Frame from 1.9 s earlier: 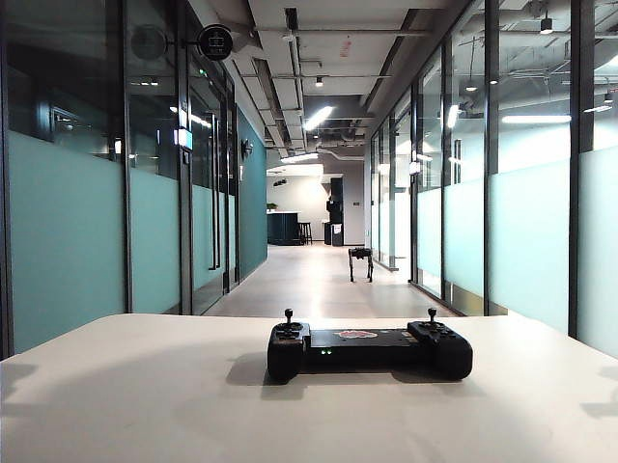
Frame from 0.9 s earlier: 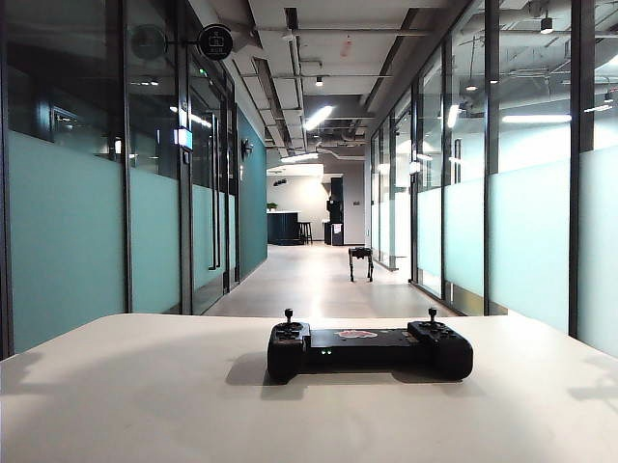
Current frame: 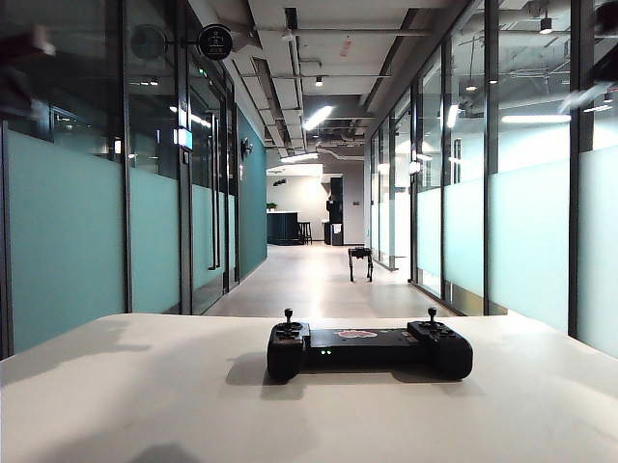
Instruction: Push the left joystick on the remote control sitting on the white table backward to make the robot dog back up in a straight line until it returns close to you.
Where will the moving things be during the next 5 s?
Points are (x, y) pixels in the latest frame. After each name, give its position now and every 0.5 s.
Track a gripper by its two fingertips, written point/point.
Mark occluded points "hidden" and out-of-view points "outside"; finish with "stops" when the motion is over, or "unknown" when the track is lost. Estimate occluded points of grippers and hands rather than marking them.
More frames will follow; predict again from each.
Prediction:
black remote control: (370, 349) (370, 349) (370, 349) (370, 349) (370, 349) (370, 349) (359, 354) (357, 351) (369, 347) (381, 345) (387, 342)
robot's left gripper: (40, 114)/(40, 114) (128, 164)/(128, 164) (202, 217)/(202, 217) (206, 227)/(206, 227) (208, 227)/(208, 227) (209, 226)/(209, 226) (209, 226)/(209, 226) (210, 228)/(210, 228) (214, 254)/(214, 254) (247, 259)/(247, 259) (282, 284)/(282, 284)
robot's right gripper: (589, 79)/(592, 79) (530, 186)/(533, 186) (495, 268)/(498, 268) (435, 330)/(484, 330) (419, 337)/(475, 338) (407, 354)/(459, 356) (419, 358)/(452, 359) (420, 357)/(449, 357) (423, 348)/(453, 348) (437, 345)/(468, 345) (444, 342)/(476, 342)

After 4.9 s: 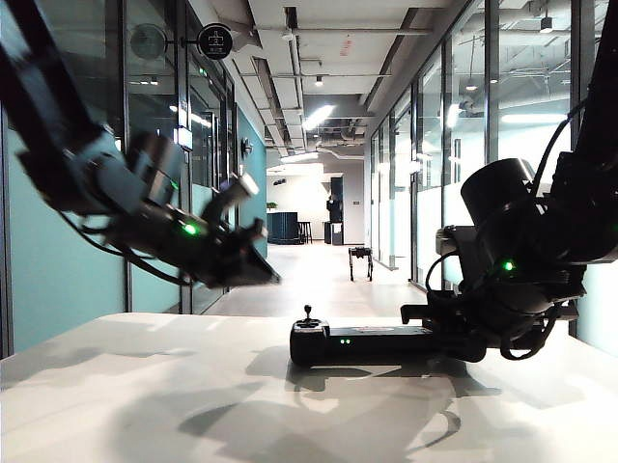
black robot dog: (360, 260) (360, 260) (360, 260) (360, 260) (360, 260) (360, 260) (360, 260) (361, 262) (363, 264) (366, 267) (369, 270)
robot's left gripper: (278, 280)/(278, 280) (296, 298)/(296, 298) (315, 301)/(315, 301) (321, 313)/(321, 313) (323, 315)/(323, 315) stops

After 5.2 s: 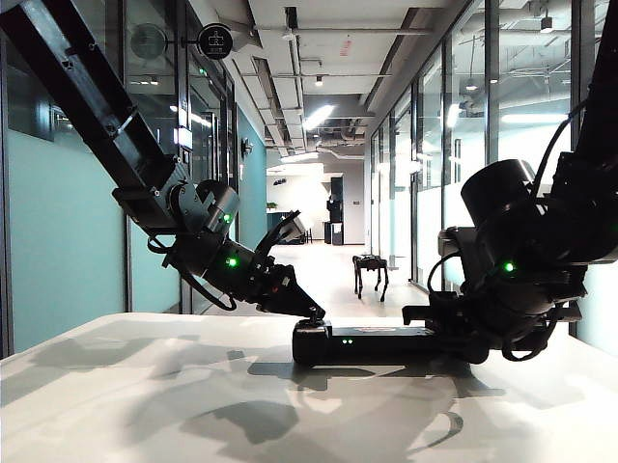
black robot dog: (371, 272) (374, 276) (380, 280) (387, 286) (396, 293) (405, 301) (418, 311) (432, 321) (444, 329) stops
robot's left gripper: (327, 317)/(327, 317) (327, 317)/(327, 317) (327, 317)/(327, 317) (327, 317)/(327, 317) (327, 317)/(327, 317) (327, 317)/(327, 317) (327, 317)/(327, 317) (327, 317)/(327, 317) (311, 319)/(311, 319) (278, 272)/(278, 272) (259, 212)/(259, 212)

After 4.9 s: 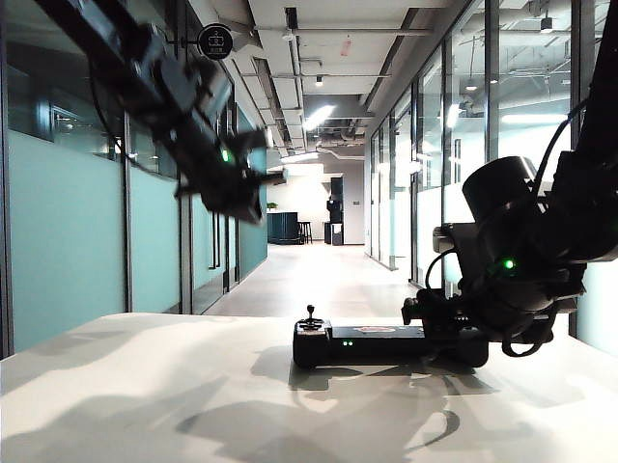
robot's left gripper: (262, 224)/(262, 224) (246, 216)/(246, 216) (196, 174)/(196, 174) (108, 138)/(108, 138) outside outside outside stops
robot's right gripper: (434, 341)/(484, 338) (444, 302)/(486, 299) (489, 239)/(492, 239) (482, 174)/(485, 174) (519, 174)/(522, 174) (563, 176)/(567, 176) (579, 204)/(582, 204) (591, 187)/(594, 187) outside outside outside

